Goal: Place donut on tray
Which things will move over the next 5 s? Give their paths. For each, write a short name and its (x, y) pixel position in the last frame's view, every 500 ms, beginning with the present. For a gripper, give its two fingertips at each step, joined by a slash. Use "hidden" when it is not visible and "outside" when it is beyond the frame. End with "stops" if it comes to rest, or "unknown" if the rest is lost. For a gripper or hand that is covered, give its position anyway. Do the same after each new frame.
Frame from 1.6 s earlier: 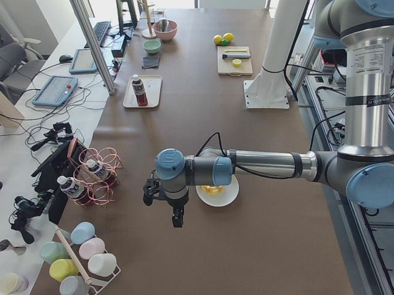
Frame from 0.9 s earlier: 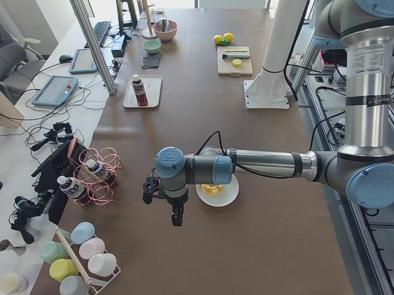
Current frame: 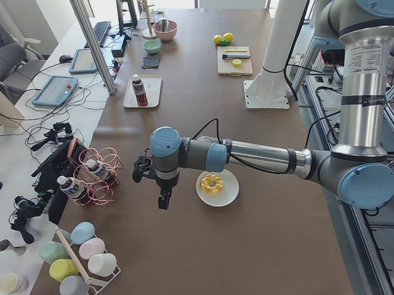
white plate: (217, 187) (217, 187) (217, 187) (217, 187) (217, 187) (217, 187) (217, 187) (217, 187) (217, 186) (210, 172) (202, 159)
yellow twisted donut: (212, 184) (212, 184) (212, 184) (212, 184) (212, 184) (212, 184) (212, 184) (212, 184) (211, 183) (204, 170) (197, 157)
robot's left gripper: (166, 206)/(171, 185) (165, 203)/(171, 181) (172, 202)/(179, 181) (192, 209)/(197, 188) (203, 219)/(207, 199) (208, 221)/(211, 203) (211, 216)/(214, 201) (212, 214)/(215, 202) (213, 207)/(213, 206) (213, 202)/(213, 201) (201, 182)/(201, 181)
robot's right gripper: (191, 2)/outside (189, 0)/outside (189, 1)/outside (190, 3)/outside (191, 6)/outside (192, 7)/(191, 2) (192, 8)/(191, 2) (192, 8)/(191, 2) (191, 10)/(191, 4) (190, 11)/(189, 5) (185, 15)/(184, 10)

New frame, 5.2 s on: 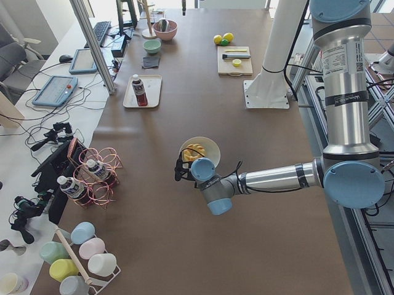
white plate: (200, 154) (196, 134) (193, 113) (190, 97) (190, 84) (194, 77) (198, 70) (201, 66) stops
yellow twisted donut: (195, 153) hidden hidden hidden (186, 87) (190, 80) (195, 73) (197, 69) stops
robot's left gripper: (197, 175)/(197, 175) (188, 154)/(188, 154) (189, 128)/(189, 127) (190, 107)/(190, 106) (198, 92)/(198, 92) (205, 82)/(205, 82) (206, 80)/(206, 80) stops
robot's right gripper: (184, 18)/(183, 13) (185, 28)/(185, 23) (185, 40)/(186, 35) (188, 51)/(190, 47) (195, 60)/(198, 55) (199, 61)/(201, 57) (202, 61)/(204, 57) (204, 64)/(206, 61) stops

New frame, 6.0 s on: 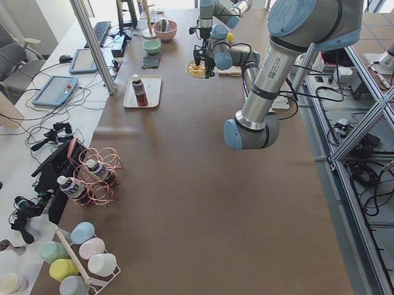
white plate: (200, 67) (190, 67) (180, 68) (164, 70) (152, 75) (147, 81) (141, 86) stops
yellow twisted donut: (197, 69) (187, 69) (177, 69) (159, 71) (147, 76) (141, 81) (136, 87) stops
robot's left gripper: (206, 79)/(206, 77) (208, 83)/(206, 72) (206, 91)/(205, 77) (195, 107)/(196, 94) (178, 128)/(184, 113) (169, 138)/(176, 122) (168, 139)/(176, 123) (167, 142)/(174, 126) (157, 167)/(164, 149) (153, 189)/(162, 169) (164, 211)/(171, 189)
robot's right gripper: (205, 61)/(205, 61) (203, 60)/(203, 60) (192, 60)/(192, 60) (171, 64)/(171, 63) (157, 67)/(157, 67) (150, 75)/(150, 74) (149, 79)/(151, 78) (146, 71)/(152, 67) (155, 47)/(159, 41) (171, 22)/(171, 16) (187, 9)/(187, 2)

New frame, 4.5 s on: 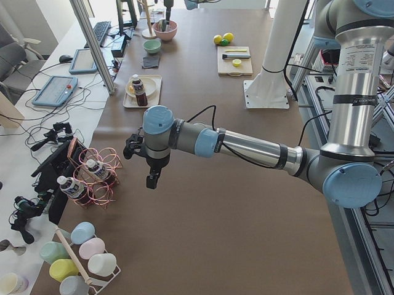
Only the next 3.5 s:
robot's left gripper: (153, 190)/(162, 170) (164, 211)/(171, 189) (174, 226)/(178, 203) (176, 231)/(179, 208) (174, 231)/(179, 208) (172, 236)/(177, 213) stops
robot's right gripper: (171, 22)/(172, 16) (187, 9)/(187, 2) (192, 7)/(192, 1) (193, 4)/outside stops

